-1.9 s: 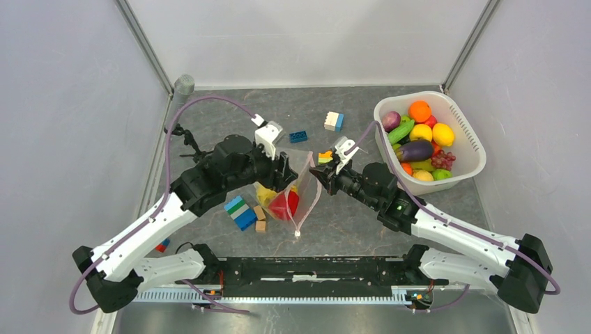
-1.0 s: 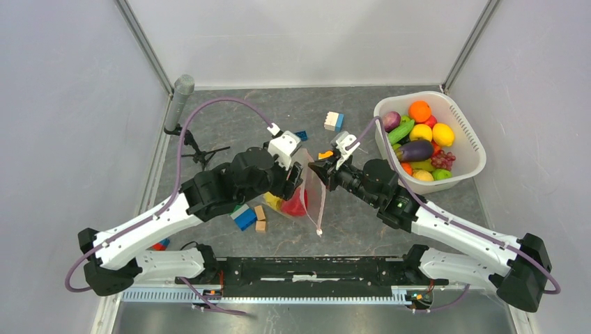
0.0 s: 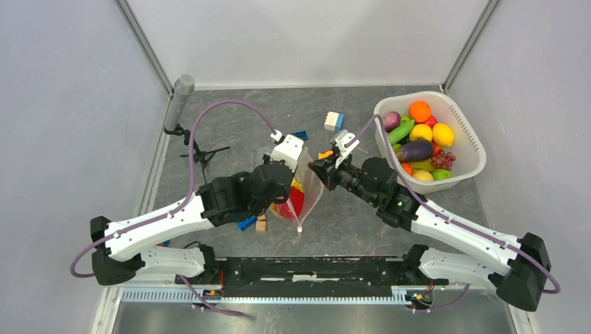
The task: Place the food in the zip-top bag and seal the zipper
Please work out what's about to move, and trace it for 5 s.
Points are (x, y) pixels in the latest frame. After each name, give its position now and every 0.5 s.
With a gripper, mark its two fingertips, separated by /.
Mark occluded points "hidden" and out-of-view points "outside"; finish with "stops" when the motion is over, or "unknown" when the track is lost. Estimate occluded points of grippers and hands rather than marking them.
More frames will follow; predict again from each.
green cucumber: (401, 131) (401, 131) (401, 131) (401, 131) (401, 131) (401, 131) (403, 132) (405, 132) (385, 140) (354, 160) (322, 180)
robot's right gripper: (310, 162)/(310, 162) (310, 160)/(317, 154) (353, 138)/(370, 133) (405, 130)/(419, 134) (406, 121)/(416, 125) (409, 121)/(419, 126) (407, 124)/(410, 126) (420, 112)/(425, 114) (400, 118)/(404, 116) (342, 156)/(346, 151) (310, 175)/(313, 169)

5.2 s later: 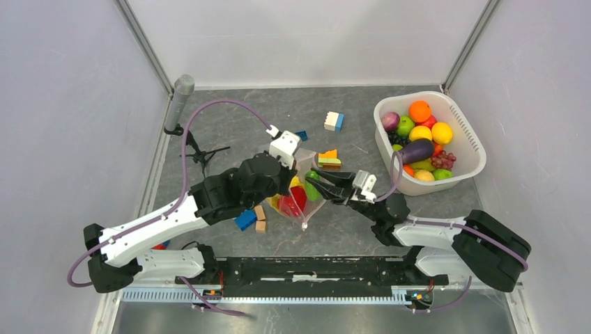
green cucumber: (312, 186) (311, 188) (310, 190) (306, 188) (298, 181) (297, 179) (297, 178) hidden (298, 170) stops
robot's right gripper: (307, 176)/(310, 169) (302, 169)/(312, 151) (308, 183)/(312, 176) (307, 188)/(308, 186) (296, 183)/(300, 177) (304, 183)/(306, 181) (301, 190)/(301, 190) (291, 173)/(291, 173) (311, 173)/(320, 162) (376, 134)/(403, 132) (420, 139)/(443, 152)

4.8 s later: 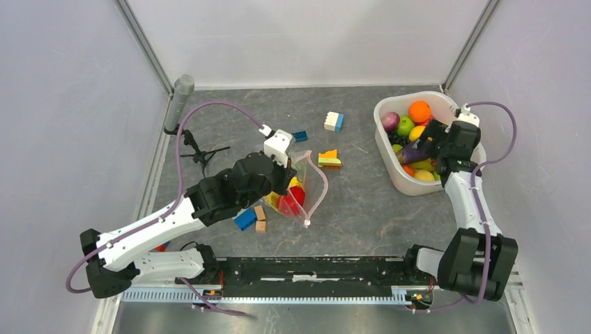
purple eggplant: (415, 151) (415, 151) (415, 150) (416, 140) (356, 161) (318, 190) (308, 190) (313, 181) (314, 195) (325, 182) (313, 188)
robot's right gripper: (418, 140)/(442, 151) (421, 139)/(439, 155) (418, 138)/(431, 151) (426, 120)/(442, 129) (351, 148)/(365, 133) (302, 191)/(312, 171) (292, 178)/(306, 161) (304, 169)/(320, 155) (301, 194)/(315, 175) (319, 179)/(336, 158) (298, 192)/(315, 172)

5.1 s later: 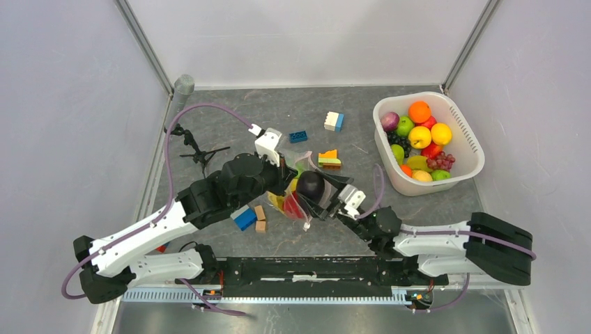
purple eggplant: (310, 189) (301, 189) (306, 191) (307, 189) (308, 174) (309, 192) (308, 190) (306, 189) (303, 188) (302, 181) (302, 174)
robot's right gripper: (296, 191)/(313, 171) (286, 190)/(303, 165) (300, 192)/(305, 185) (308, 196)/(309, 195) (302, 171)/(304, 169) (305, 186)/(316, 173) (306, 195)/(327, 184) (296, 200)/(310, 189) (289, 200)/(302, 189) (287, 182)/(299, 174) (280, 174)/(288, 168)

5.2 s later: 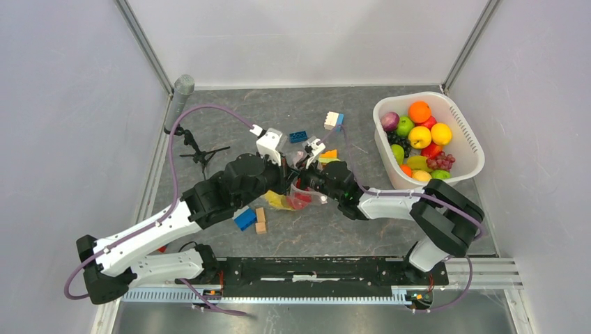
red onion: (391, 121) (391, 121) (391, 121) (391, 121) (391, 121) (391, 121) (392, 120) (393, 122) (371, 142) (328, 174) (310, 187)
robot's left gripper: (299, 171)/(299, 171) (287, 164)/(287, 164) (287, 164)/(287, 164) (290, 166)/(290, 166) stops
robot's right gripper: (273, 178)/(285, 168) (290, 177)/(300, 164) (327, 164)/(349, 152) (353, 152)/(382, 146) (403, 129)/(430, 134) (386, 117)/(406, 123) (386, 120)/(398, 124) (395, 121)/(408, 124) (360, 143)/(370, 137) (324, 188)/(329, 175) (312, 194)/(321, 176)

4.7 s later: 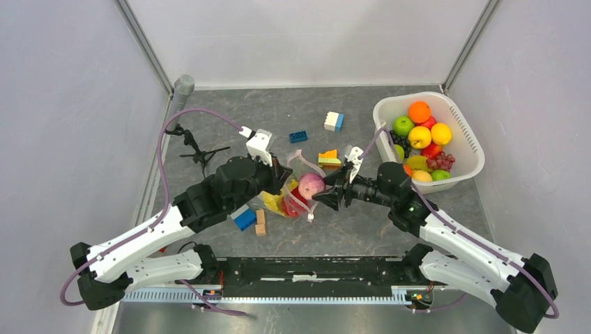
red onion: (311, 185) (310, 188) (308, 190) (312, 190) (314, 196) (311, 198) (310, 199) stops
orange: (419, 111) (419, 111) (419, 111) (419, 111) (419, 111) (419, 111) (419, 111) (419, 111) (418, 112) (415, 116) (396, 132)
robot's right gripper: (314, 194)/(320, 181) (312, 193)/(323, 174) (320, 176)/(333, 164) (329, 173)/(329, 173) (337, 170)/(356, 158) (392, 123)/(423, 123) (413, 119)/(437, 126) (412, 101)/(434, 109) (412, 107)/(429, 113) (408, 112)/(426, 117) (366, 140)/(382, 133)

